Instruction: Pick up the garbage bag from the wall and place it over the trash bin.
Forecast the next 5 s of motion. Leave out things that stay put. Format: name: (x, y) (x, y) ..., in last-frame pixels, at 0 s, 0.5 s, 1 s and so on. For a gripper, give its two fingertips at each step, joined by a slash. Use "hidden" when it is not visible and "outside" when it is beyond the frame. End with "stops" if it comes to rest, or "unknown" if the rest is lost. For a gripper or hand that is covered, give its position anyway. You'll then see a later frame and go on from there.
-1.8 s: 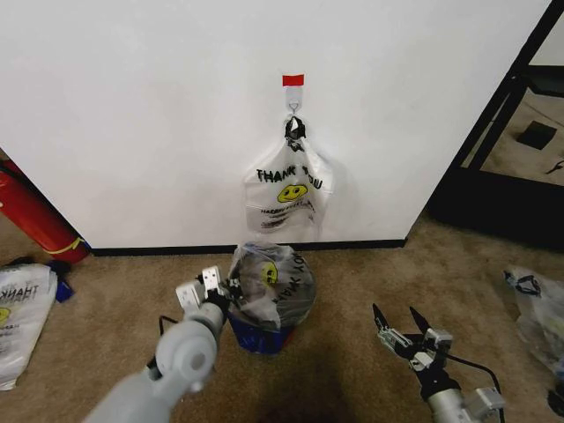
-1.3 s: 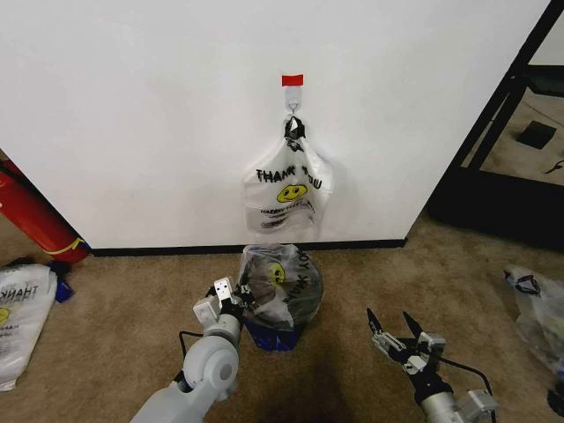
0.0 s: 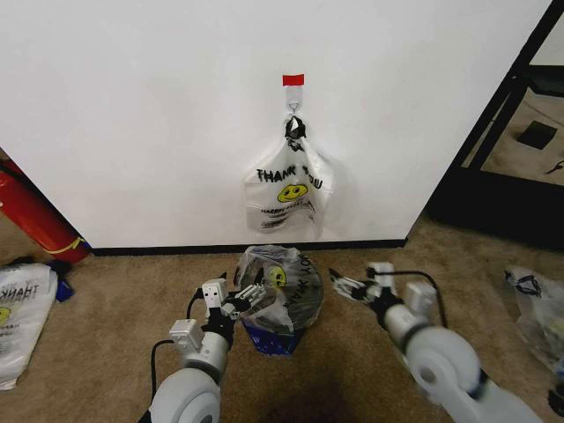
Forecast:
translucent smiley garbage bag: (279, 287) (281, 289) (283, 290) (285, 292) (299, 271) (314, 259) (322, 254) (320, 256) (320, 256) (317, 258) (313, 260)
red trash bin with blue trim: (279, 300) (282, 301) (285, 302) (288, 303) (300, 282) (313, 271) (320, 266) (318, 267) (318, 264) (315, 263) (312, 263)
robot's left gripper: (227, 274)/(261, 270) (228, 271)/(262, 266) (228, 271)/(262, 266) (230, 270)/(265, 266) (234, 288)/(270, 285) (256, 321)/(286, 312) (281, 320)/(302, 312) (286, 316)/(293, 313) (284, 316)/(284, 316) (283, 308)/(283, 308) (269, 309)/(271, 308)
robot's right gripper: (362, 268)/(331, 269) (328, 279)/(304, 280) (318, 285)/(310, 285) (320, 279)/(319, 279) (339, 264)/(339, 263) (366, 261)/(366, 260) (364, 262)/(363, 261) (362, 264)/(361, 263) (360, 265)/(360, 265) (359, 266)/(359, 266) (355, 269)/(355, 269)

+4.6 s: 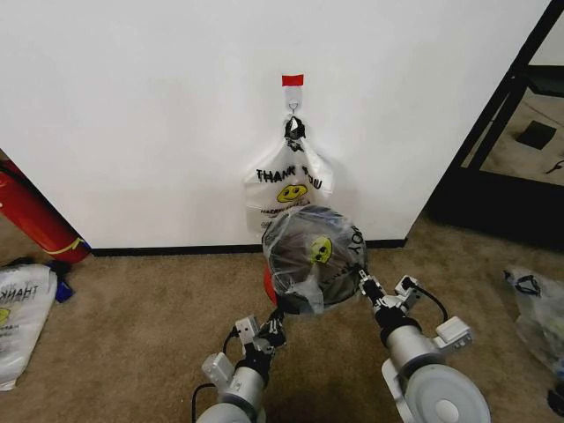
translucent smiley garbage bag: (316, 258) (312, 261) (315, 259) (318, 262) (303, 270) (295, 276) (296, 276) (297, 275) (296, 278) (294, 281) (293, 283)
red trash bin with blue trim: (314, 263) (311, 263) (313, 263) (316, 265) (302, 273) (295, 279) (296, 279) (297, 278) (296, 281) (294, 283) (293, 285)
robot's left gripper: (282, 307)/(282, 307) (267, 310)/(271, 308) (247, 315)/(269, 310) (219, 291)/(252, 286) (236, 248)/(271, 259) (244, 230)/(263, 234) (255, 237)/(266, 239) (253, 236)/(263, 240) (260, 237)/(260, 238) (255, 236)/(258, 237) (253, 237)/(263, 240)
robot's right gripper: (358, 266)/(357, 266) (355, 269)/(355, 269) (358, 265)/(358, 264) (360, 266)/(360, 266) (338, 270)/(338, 270) (338, 273)/(337, 273) (337, 274)/(337, 274) (338, 273)/(338, 273) (337, 275)/(337, 274) stops

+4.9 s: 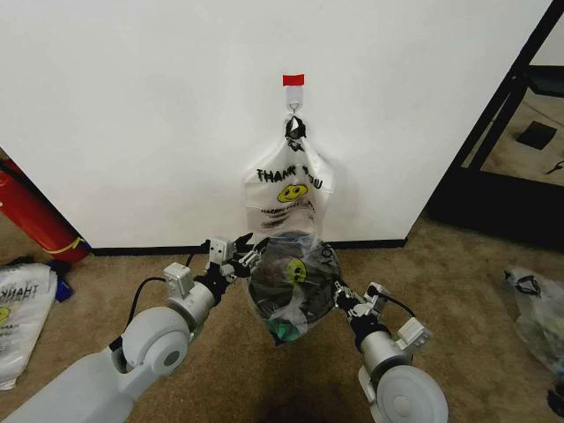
translucent smiley garbage bag: (293, 283) (293, 281) (293, 280) (293, 280) (293, 279) (291, 277) (291, 276) (290, 275) (292, 275) (299, 275) (305, 275)
red trash bin with blue trim: (293, 286) (293, 284) (293, 283) (293, 283) (293, 281) (293, 280) (293, 279) (293, 279) (295, 277) (302, 275) (310, 272)
robot's left gripper: (252, 236)/(266, 240) (254, 234)/(258, 235) (249, 233)/(266, 238) (256, 233)/(259, 234) (258, 230)/(258, 230) (249, 231)/(249, 231) (245, 235)/(245, 235) (240, 239)/(246, 240) (200, 230)/(220, 232) (284, 268)/(285, 268) (293, 274)/(293, 274)
robot's right gripper: (335, 277)/(335, 276) (335, 275)/(335, 275) (335, 274)/(334, 274) (335, 274)/(335, 274) (335, 273)/(335, 273) (336, 272)/(336, 272) (336, 270)/(336, 270) (336, 270)/(336, 270) (340, 270)/(340, 269) (349, 265)/(349, 265) (348, 263)/(348, 263)

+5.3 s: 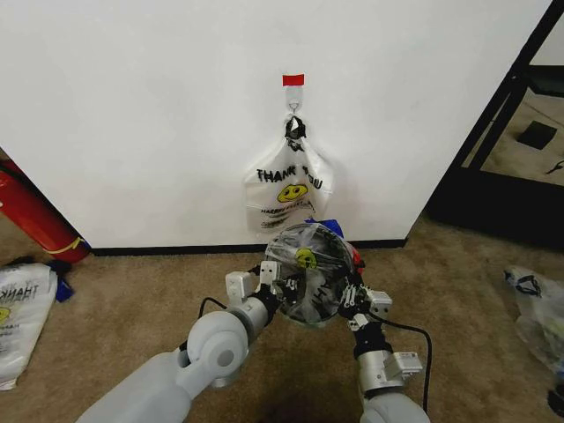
translucent smiley garbage bag: (308, 275) (303, 279) (298, 282) (294, 284) (294, 283) (293, 282) (294, 280) (303, 273) (303, 275) (300, 276) (297, 278)
red trash bin with blue trim: (314, 271) (308, 274) (303, 277) (300, 278) (300, 278) (300, 278) (301, 277) (310, 270) (309, 272) (306, 272) (302, 272)
robot's left gripper: (300, 276)/(300, 276) (309, 276)/(309, 276) (315, 278)/(316, 278) (323, 280)/(323, 280) (318, 282)/(318, 282) (299, 263)/(299, 263) (309, 272)/(309, 272) (290, 269)/(290, 269) (303, 253)/(303, 253) (312, 259)/(312, 259) (318, 261)/(318, 261)
robot's right gripper: (348, 267)/(347, 266) (343, 269)/(342, 269) (336, 273)/(336, 273) (334, 277)/(333, 277) (335, 275)/(335, 275) (338, 272)/(337, 272) (336, 272)/(335, 272) (346, 262)/(345, 262) (344, 265)/(344, 265) (343, 266)/(342, 266) (337, 269)/(336, 269)

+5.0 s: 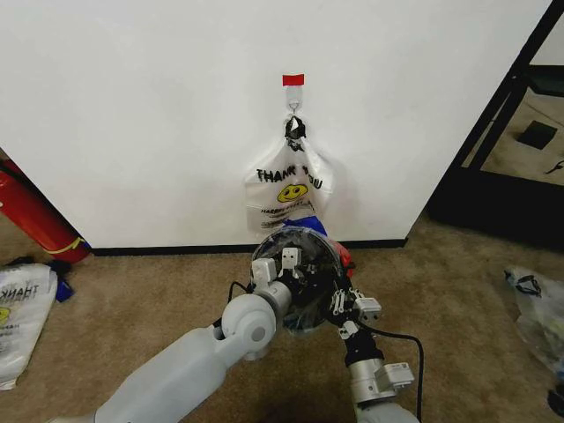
translucent smiley garbage bag: (297, 278) (295, 275) (297, 277) (292, 281) (290, 283) (297, 278) (311, 272) (310, 278) (305, 287) (305, 299) (305, 299)
red trash bin with blue trim: (302, 272) (300, 269) (301, 271) (298, 273) (297, 274) (302, 271) (312, 273) (310, 282) (304, 293) (304, 303) (304, 303)
robot's left gripper: (318, 261)/(318, 261) (310, 260)/(310, 260) (303, 258)/(303, 258) (321, 279)/(321, 280) (329, 293)/(329, 293) (313, 272)/(314, 272) (264, 254)/(275, 253) (230, 271)/(259, 268) (233, 297)/(263, 292) (234, 293)/(264, 287) (235, 292)/(266, 287)
robot's right gripper: (337, 269)/(336, 269) (340, 263)/(340, 263) (342, 265)/(341, 265) (333, 268)/(333, 268) (324, 271)/(324, 272) (335, 265)/(334, 265) (353, 264)/(353, 264) (347, 280)/(347, 280) (341, 290)/(341, 290) (342, 298)/(335, 289) (365, 298)/(342, 282)

